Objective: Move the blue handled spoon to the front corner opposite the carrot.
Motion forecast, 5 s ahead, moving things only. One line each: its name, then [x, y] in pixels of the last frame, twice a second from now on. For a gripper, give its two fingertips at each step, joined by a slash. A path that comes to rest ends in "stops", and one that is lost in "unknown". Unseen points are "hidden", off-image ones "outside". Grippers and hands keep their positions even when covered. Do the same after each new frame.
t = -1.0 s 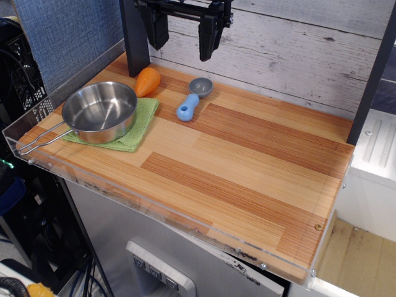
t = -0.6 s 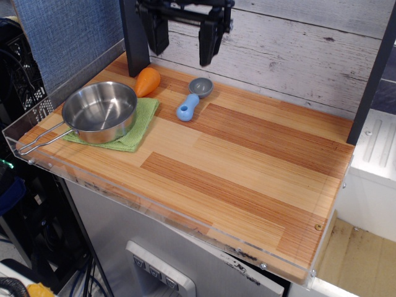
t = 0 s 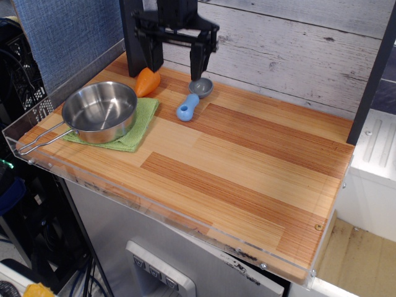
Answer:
blue-handled gray spoon: [194, 98] [195, 98] [197, 98] [198, 99] [199, 100] [218, 95] [251, 86] [264, 131] [273, 169] [272, 186] [271, 200]
black robot gripper: [154, 71]/[196, 80] [164, 88]/[202, 97] [187, 100]/[223, 111] [183, 105]/[216, 116] [186, 109]/[205, 115] [206, 105]/[224, 111] [238, 97]/[258, 103] [249, 143]/[270, 151] [259, 181]/[283, 189] [257, 198]/[281, 207] [252, 205]/[284, 216]

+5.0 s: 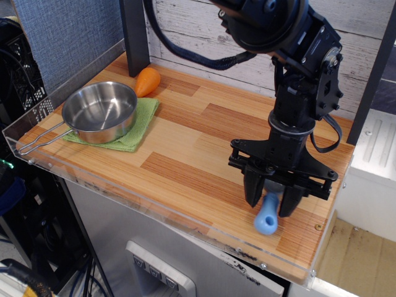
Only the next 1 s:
black robot gripper: [252, 205]/[284, 216] [244, 135]/[299, 147] [236, 92]/[298, 103]

